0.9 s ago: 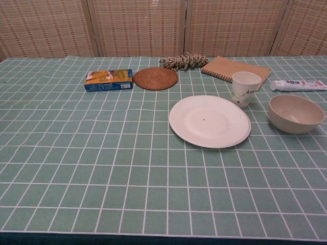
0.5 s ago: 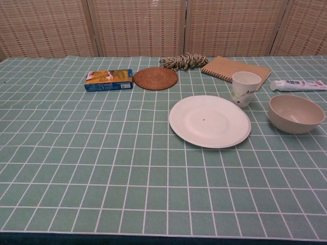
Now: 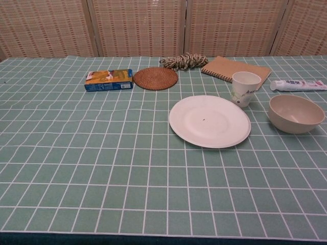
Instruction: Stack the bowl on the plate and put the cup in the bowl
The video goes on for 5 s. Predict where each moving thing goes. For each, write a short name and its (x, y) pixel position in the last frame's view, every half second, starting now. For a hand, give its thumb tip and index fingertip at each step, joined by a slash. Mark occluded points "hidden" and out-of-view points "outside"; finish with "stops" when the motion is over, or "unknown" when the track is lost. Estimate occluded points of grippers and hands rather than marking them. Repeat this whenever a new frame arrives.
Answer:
beige bowl: (296, 114) (296, 114) (296, 114) (296, 111) (291, 110) (289, 108) (291, 102) (269, 81) (221, 99) (214, 109) (216, 109)
right robot hand: outside outside (317, 124)/(307, 107) (310, 129)/(302, 115) (312, 127)/(306, 114) (305, 119)/(301, 113) (309, 108)/(307, 103) (291, 89)/(289, 82) (240, 105)/(235, 99) (231, 116)/(222, 110) (245, 118)/(213, 69)

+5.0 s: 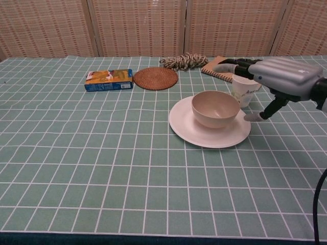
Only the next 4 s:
white printed paper cup: (244, 89) (244, 89) (244, 89) (244, 89) (244, 89) (241, 63) (221, 81) (213, 93) (215, 103)
right robot hand: (245, 118)/(213, 69) (276, 86)/(250, 37) (263, 88)/(237, 49) (250, 94)/(229, 62) (246, 92)/(234, 73) (245, 66)/(230, 43) (226, 85)/(206, 65) (220, 98)/(196, 78) (232, 86)/(200, 46)

